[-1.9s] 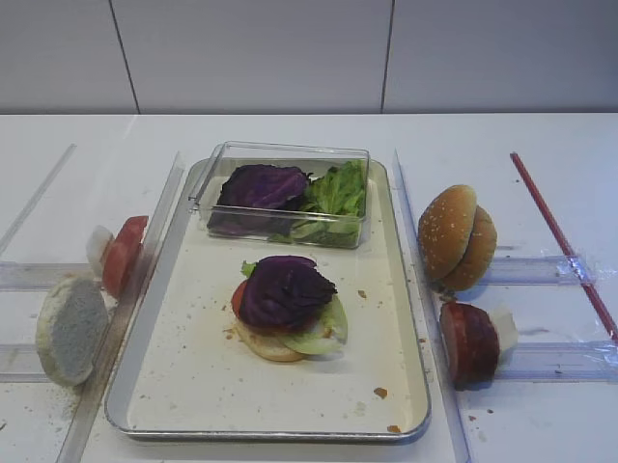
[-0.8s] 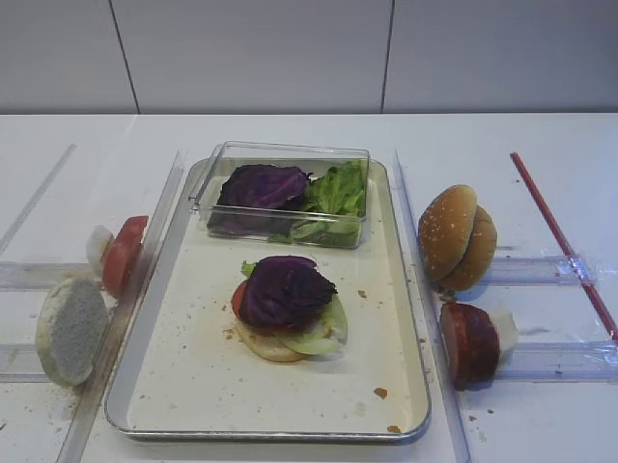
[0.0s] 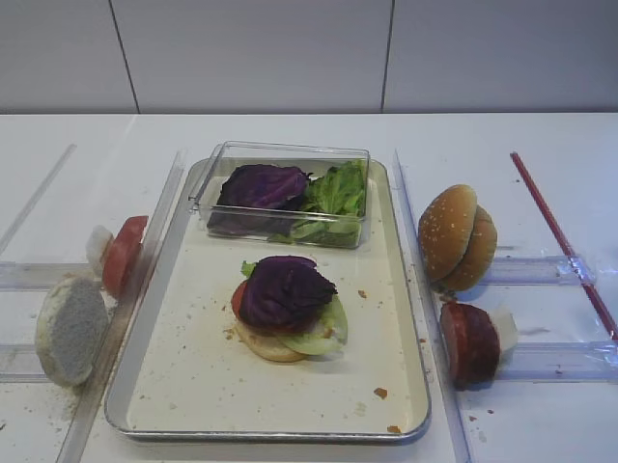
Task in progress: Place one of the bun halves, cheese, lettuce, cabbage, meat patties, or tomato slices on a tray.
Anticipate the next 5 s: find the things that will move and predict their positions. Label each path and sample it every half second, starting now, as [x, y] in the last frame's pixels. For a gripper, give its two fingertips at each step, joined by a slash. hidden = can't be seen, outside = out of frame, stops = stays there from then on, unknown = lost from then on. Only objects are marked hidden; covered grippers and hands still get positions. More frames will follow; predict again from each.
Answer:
robot's right gripper: outside [593, 150]/outside [576, 136]/outside [505, 157]/[558, 172] [441, 175]/[490, 187] [432, 191]/[478, 203] [425, 180]/[470, 193] [407, 196]/[451, 211] [404, 219]/[437, 228] [416, 225]/[430, 229] [419, 228]/[431, 231]

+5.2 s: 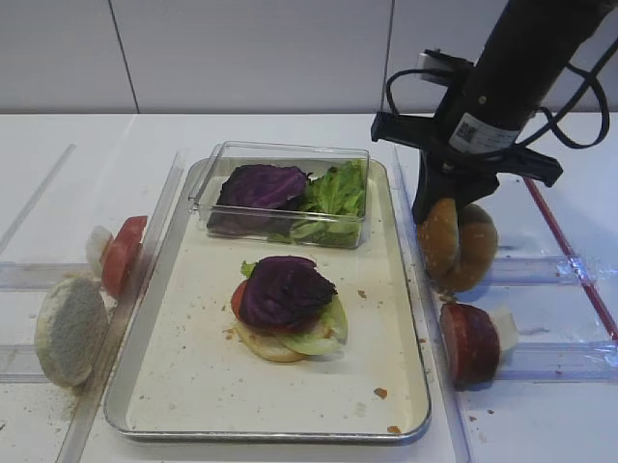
sesame top bun half: [437, 228] [423, 185] [405, 162] [366, 172] [318, 205] [292, 216] [267, 245] [270, 258] [274, 271] [277, 278] [281, 279]
robot's right gripper: [418, 219]/[430, 222] [403, 175]/[415, 178] [383, 148]/[395, 153] [347, 157]/[358, 163] [296, 176]/[304, 185] [260, 194]/[269, 202] [250, 225]/[259, 232] [250, 241]/[258, 248] [262, 257]/[271, 264] [258, 258]/[285, 275] [267, 258]/[303, 277]

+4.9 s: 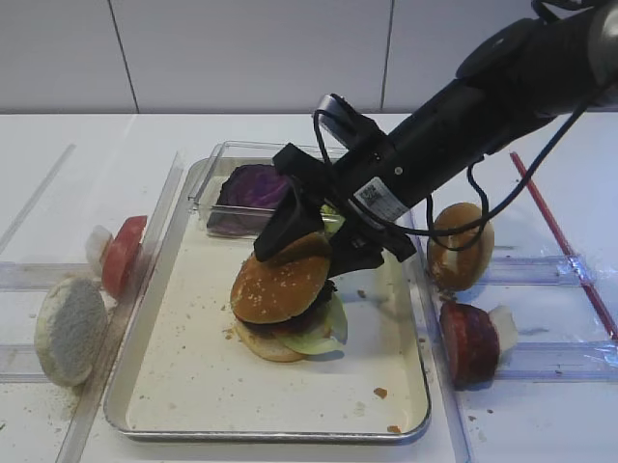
robot's right gripper: [263, 257]/[298, 277] [278, 264]/[315, 281] [310, 261]/[350, 272] [340, 231]/[383, 237] [366, 205]/[411, 206] [407, 183]/[453, 178] [500, 141]/[551, 142] [546, 153]/[600, 155] [565, 121]/outside [603, 126]/outside outside

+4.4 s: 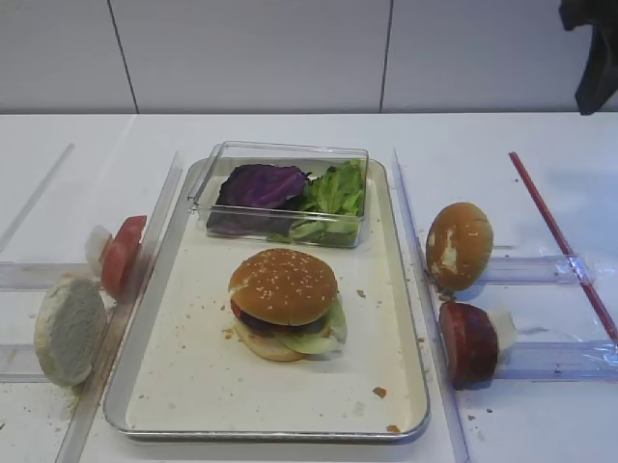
robot's right gripper: [593, 106]/outside outside outside outside outside outside stops

